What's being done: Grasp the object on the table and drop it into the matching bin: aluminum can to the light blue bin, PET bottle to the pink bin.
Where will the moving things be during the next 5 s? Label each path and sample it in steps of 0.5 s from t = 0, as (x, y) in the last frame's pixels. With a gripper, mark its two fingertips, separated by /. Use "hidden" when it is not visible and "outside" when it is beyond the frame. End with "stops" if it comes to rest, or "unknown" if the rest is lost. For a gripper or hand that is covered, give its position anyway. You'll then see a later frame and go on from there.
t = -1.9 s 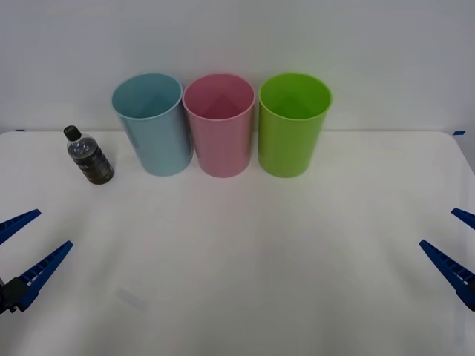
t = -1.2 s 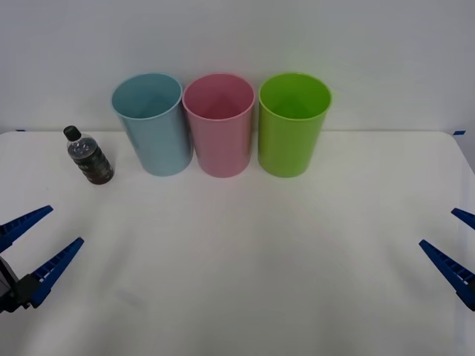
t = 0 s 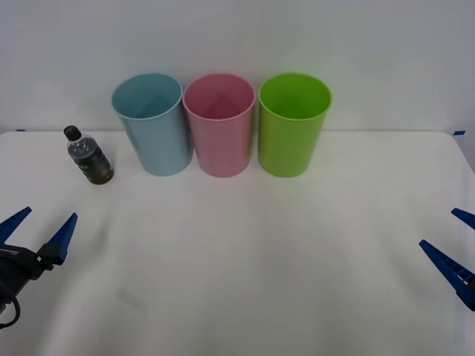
PET bottle with black cap: (90, 156) (90, 156) (90, 156) (90, 156) (90, 156) (90, 156) (90, 156) (90, 156) (90, 156) (90, 156) (81, 162)
robot's left gripper: (73, 217)/(31, 211) (93, 205)/(50, 202) (102, 194)/(60, 192) (109, 178)/(69, 178) (105, 168)/(64, 169) (110, 160)/(69, 161) (109, 154)/(69, 155) (109, 152)/(68, 152) (109, 152)/(69, 152) (95, 152)/(85, 152) (87, 158)/(78, 158)

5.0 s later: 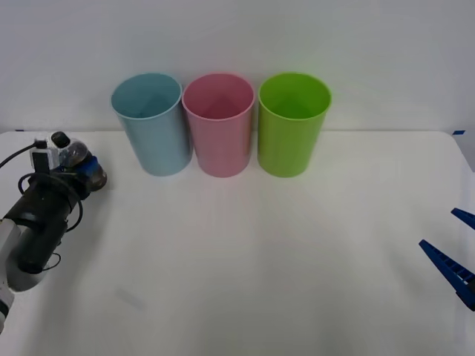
PET bottle with black cap: (81, 162) (68, 172) (55, 169) (61, 143) (100, 110) (160, 77) (200, 47) (207, 32) (203, 29) (212, 73) (216, 113)
robot's left gripper: (87, 158)/(78, 158) (76, 168)/(67, 167) (63, 169)/(54, 167) (67, 138)/(57, 136) (104, 103)/(94, 101) (171, 73)/(163, 70) (211, 42)/(203, 39) (217, 21)/(209, 17) (211, 27)/(204, 23) (226, 37)/(192, 17) (221, 41)/(187, 20)

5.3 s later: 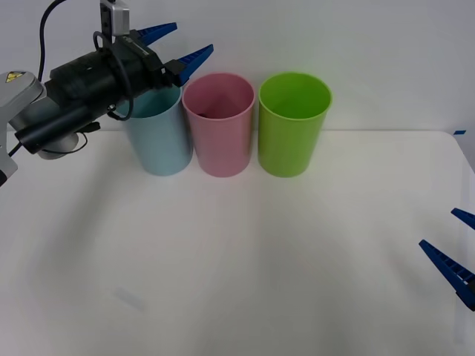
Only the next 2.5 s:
robot's left gripper: (208, 48)/(175, 28) (164, 71)/(133, 49) (109, 117)/(79, 90) (53, 183)/(26, 147) (23, 241)/outside (37, 264)/(11, 233)

